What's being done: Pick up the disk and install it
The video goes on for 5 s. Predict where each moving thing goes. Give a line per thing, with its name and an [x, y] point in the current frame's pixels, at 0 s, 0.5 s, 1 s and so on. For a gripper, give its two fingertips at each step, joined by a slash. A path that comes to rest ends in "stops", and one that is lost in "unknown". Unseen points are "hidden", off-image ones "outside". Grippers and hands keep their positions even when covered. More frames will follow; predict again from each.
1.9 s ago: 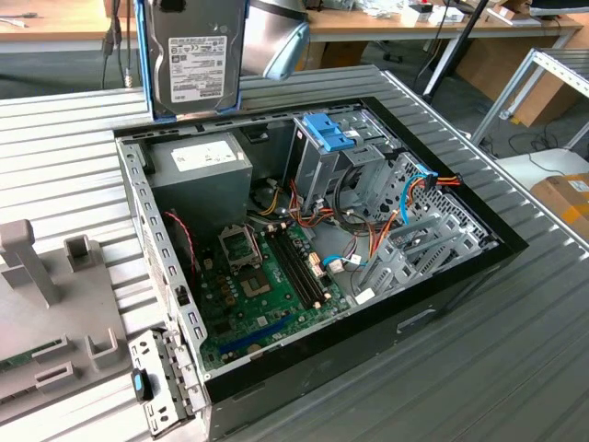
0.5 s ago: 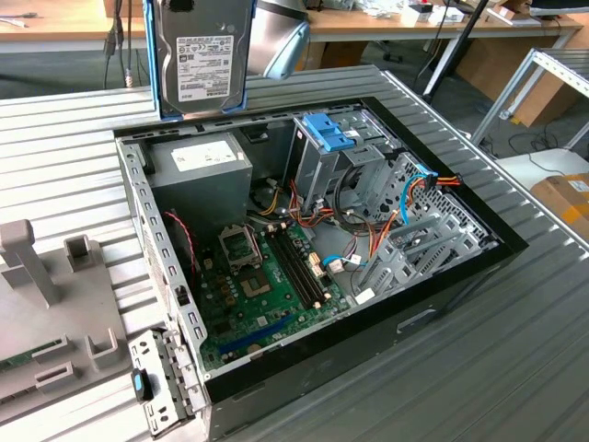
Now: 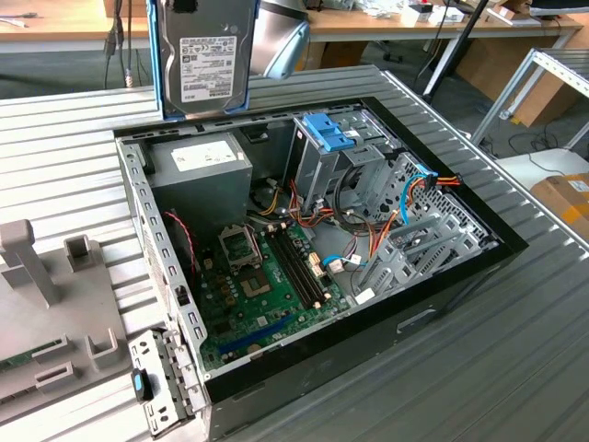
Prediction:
hard disk in blue caddy: [204, 52] [212, 54] [220, 56] [227, 59] [229, 59] [233, 60] [239, 63] [242, 63] [245, 64] [248, 64] [251, 65]
gripper: [168, 0]/[178, 14] [176, 3]/[187, 16] [185, 6]/[196, 19] [192, 8]/[203, 22] [195, 9]/[206, 23] [198, 10]/[209, 24] [205, 13]/[217, 27] [209, 14]/[220, 28] [211, 15]/[223, 28] [216, 15]/[227, 29] [220, 16]/[231, 30]

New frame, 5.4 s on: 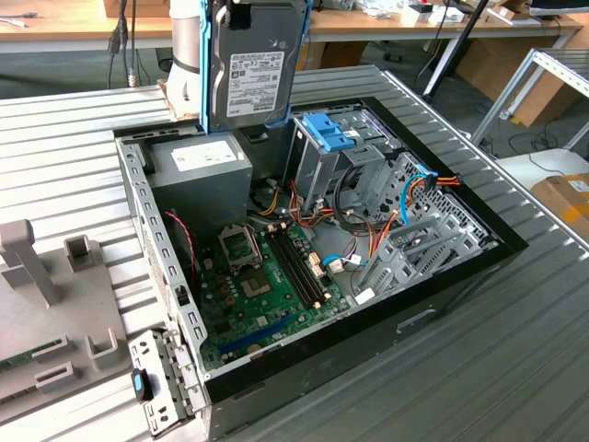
hard disk in blue caddy: [254, 65] [260, 67] [267, 69] [273, 71] [279, 73] [284, 75] [288, 76] [292, 78] [297, 82] [304, 89] [311, 97]
gripper: [222, 16]/[234, 30] [230, 18]/[242, 31] [236, 19]/[248, 33] [243, 21]/[255, 35] [249, 23]/[262, 36] [260, 26]/[273, 40] [266, 29]/[279, 43] [267, 29]/[280, 43] [274, 35]/[288, 50] [284, 44]/[298, 59] [290, 50]/[305, 65]

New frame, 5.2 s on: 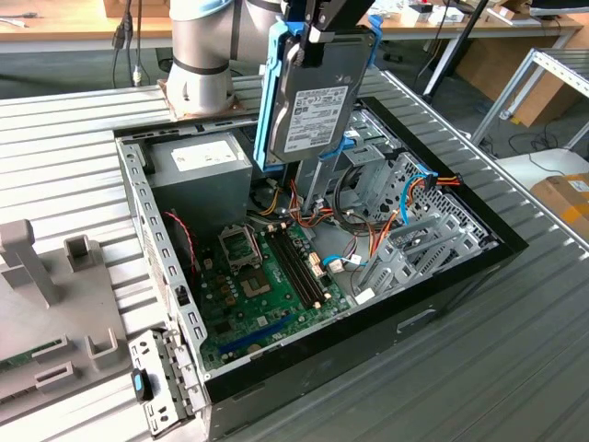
hard disk in blue caddy: [314, 99] [319, 106] [323, 111] [327, 115] [330, 119] [333, 123] [338, 128] [343, 135] [351, 139] [361, 140] [378, 153]
gripper: [291, 51]/[306, 67] [295, 56]/[310, 72] [303, 65]/[319, 81] [305, 67]/[321, 84] [306, 70]/[323, 87] [312, 75]/[329, 92] [317, 80]/[334, 98] [325, 90]/[342, 107] [330, 91]/[348, 108] [345, 94]/[363, 112] [366, 112]/[385, 130]

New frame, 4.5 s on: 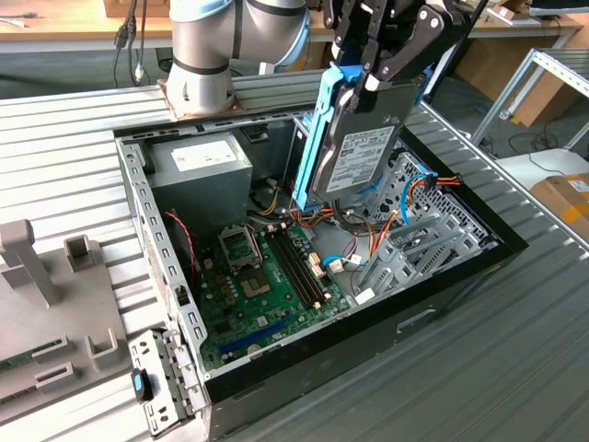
hard disk in blue caddy: [361, 140] [378, 153] [391, 161] [399, 162] [407, 163] [416, 163] [428, 162] [439, 161] [447, 159] [450, 160] [458, 160]
gripper: [345, 94]/[363, 112] [366, 112]/[385, 130] [379, 114]/[399, 132] [395, 116]/[414, 134] [397, 116]/[417, 134] [403, 118]/[423, 136] [412, 120]/[432, 138] [432, 116]/[452, 133] [441, 114]/[461, 131] [440, 112]/[460, 129] [455, 115]/[475, 131]

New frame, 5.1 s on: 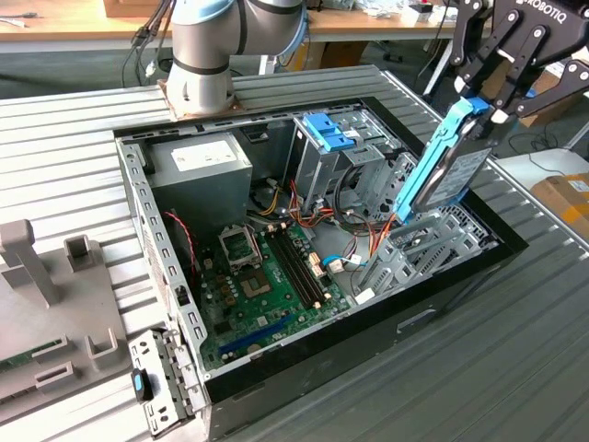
hard disk in blue caddy: [459, 160] [460, 166] [460, 172] [461, 178] [461, 182] [460, 184] [459, 186] [455, 188] stops
gripper: [457, 116]/[476, 132] [461, 127]/[481, 144] [462, 131]/[482, 147] [460, 135]/[479, 152] [460, 141]/[479, 158] [459, 143]/[478, 160] [456, 145]/[475, 162] [454, 148]/[472, 165] stops

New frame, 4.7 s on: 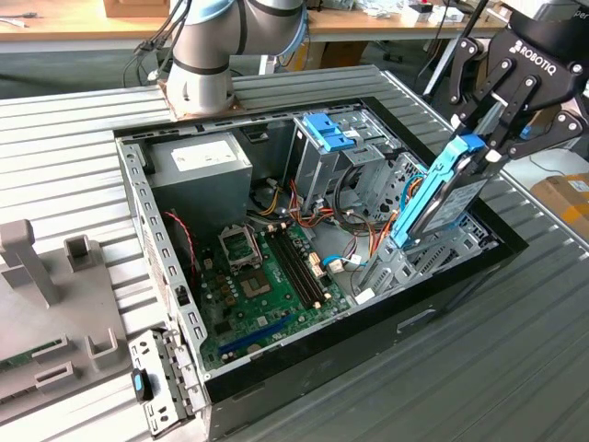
hard disk in blue caddy: [454, 190] [452, 191] [451, 193] [449, 196] [446, 201] [443, 205] [440, 209] [437, 214] [431, 224] [420, 239] [408, 257]
gripper: [453, 149]/[471, 166] [451, 151]/[469, 169] [449, 155]/[467, 172] [448, 157]/[466, 174] [448, 158]/[465, 175] [441, 168]/[458, 185] [439, 172]/[456, 189] [435, 178]/[452, 195] [430, 187]/[446, 203] [424, 197]/[439, 213] [422, 194]/[442, 215]

